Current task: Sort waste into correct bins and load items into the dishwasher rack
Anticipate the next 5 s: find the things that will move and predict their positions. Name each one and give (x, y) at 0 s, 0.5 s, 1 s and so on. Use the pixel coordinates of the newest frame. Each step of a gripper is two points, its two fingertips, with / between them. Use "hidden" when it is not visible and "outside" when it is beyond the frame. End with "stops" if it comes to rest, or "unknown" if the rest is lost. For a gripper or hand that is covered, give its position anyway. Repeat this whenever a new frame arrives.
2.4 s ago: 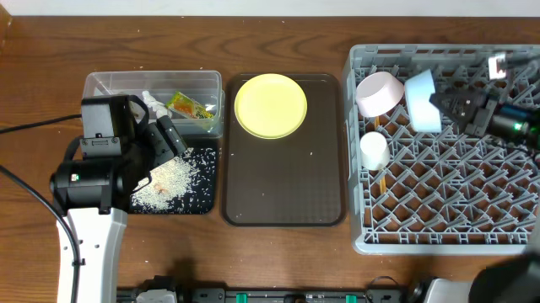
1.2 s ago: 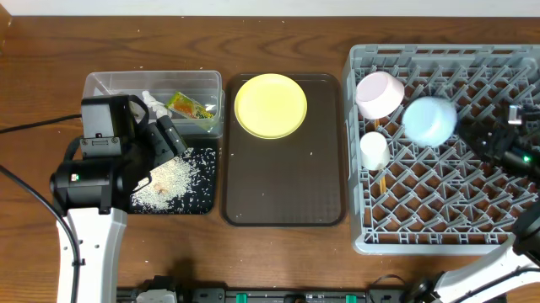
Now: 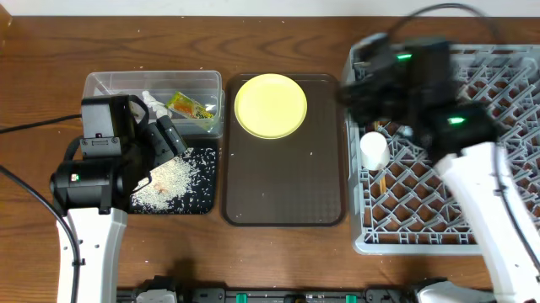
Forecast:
yellow plate: (270, 106) (270, 106) (270, 106) (289, 109) (317, 95) (369, 100) (421, 124) (405, 135) (406, 143) (408, 162) (411, 168)
robot's right gripper: (330, 95)/(345, 88) (242, 123)/(260, 110) (244, 129)/(262, 117) (262, 137)/(262, 137) (258, 127)/(258, 127) (378, 117)/(378, 117) (419, 115)/(419, 115) (407, 128)/(407, 128) (411, 132)/(411, 132) (410, 130)/(425, 140) (412, 145)/(419, 150)

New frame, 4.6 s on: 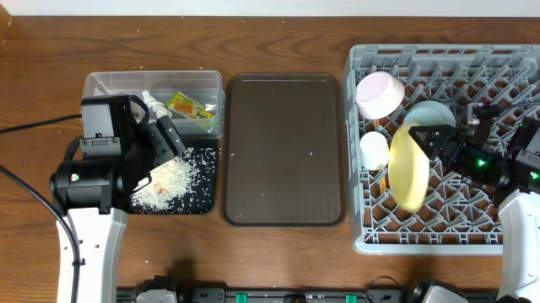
robot's right gripper: (411, 130)/(426, 140) (412, 143)/(422, 150) (441, 109)/(463, 118) (485, 119)/(533, 140) (488, 125)/(538, 146) (488, 125)/(538, 146) (487, 139)/outside (482, 182)/outside (432, 158)/(473, 166) (408, 168)/(448, 176) (406, 169)/(448, 175)

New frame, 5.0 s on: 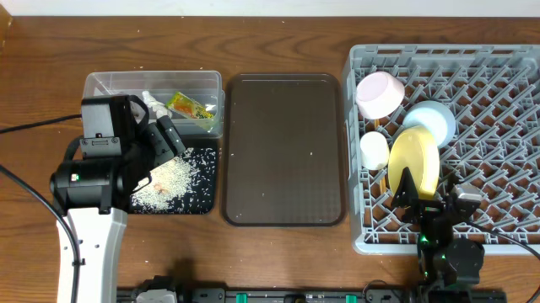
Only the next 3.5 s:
robot's left gripper: (136, 151)/(174, 132) (136, 151)/(174, 132) (128, 162)/(168, 142) (141, 192)/(177, 179) (153, 165)/(187, 162) (152, 174)/(190, 170) (147, 175)/(185, 169) (147, 175)/(185, 169)

